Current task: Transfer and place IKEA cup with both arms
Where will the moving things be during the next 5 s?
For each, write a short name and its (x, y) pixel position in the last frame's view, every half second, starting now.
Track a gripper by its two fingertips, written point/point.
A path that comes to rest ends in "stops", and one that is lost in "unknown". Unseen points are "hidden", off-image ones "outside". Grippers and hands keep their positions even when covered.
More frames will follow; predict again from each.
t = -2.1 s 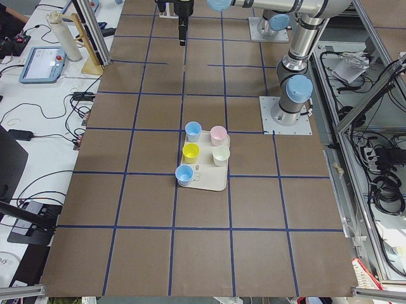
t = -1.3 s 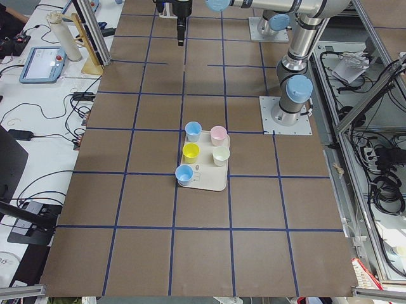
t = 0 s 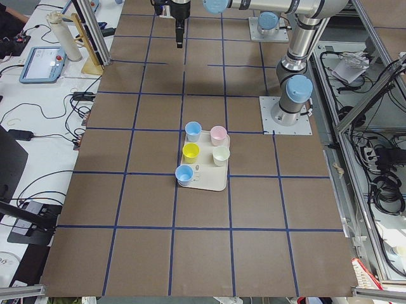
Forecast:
robot's left gripper: (180, 48)/(181, 35) (181, 48)/(182, 35) (182, 48)/(182, 35) (182, 49)/(183, 35) (181, 48)/(181, 35) (181, 48)/(181, 35) (182, 49)/(182, 36) (184, 50)/(184, 35) (191, 60)/(187, 41) (187, 43)/(179, 25) (194, 27)/(187, 10)

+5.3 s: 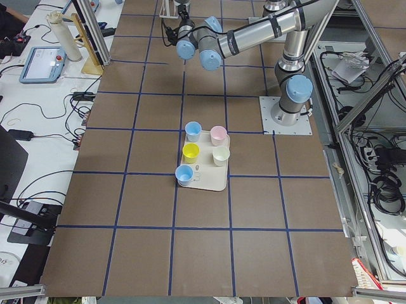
grey cup: (182, 1) (183, 1) (185, 1) (185, 1) (185, 1) (185, 1) (186, 5) (189, 17) (194, 34) (204, 76) (215, 118)
robot's left gripper: (192, 23)/(184, 6) (190, 20)/(181, 5) (192, 16)/(184, 1) (194, 15)/outside (191, 8)/(187, 0) (189, 5)/(188, 3) (189, 3)/(188, 3) (189, 8)/(188, 8) (197, 43)/(197, 42) (204, 79)/(204, 78) (213, 119)/(213, 118)

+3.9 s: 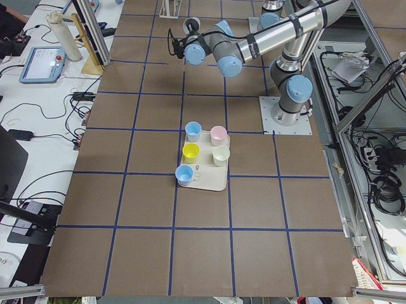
grey cup: (192, 25) (202, 68) (213, 110) (218, 141) (218, 160) (218, 179) stops
robot's left gripper: (195, 34)/(195, 33) (203, 72)/(203, 72) (210, 110)/(210, 109) (216, 152)/(217, 151) (214, 176)/(214, 175) (213, 184)/(214, 184) (214, 184)/(214, 183) (214, 185)/(214, 184) (213, 187)/(216, 181) (209, 188)/(216, 170) (191, 154)/(200, 136)

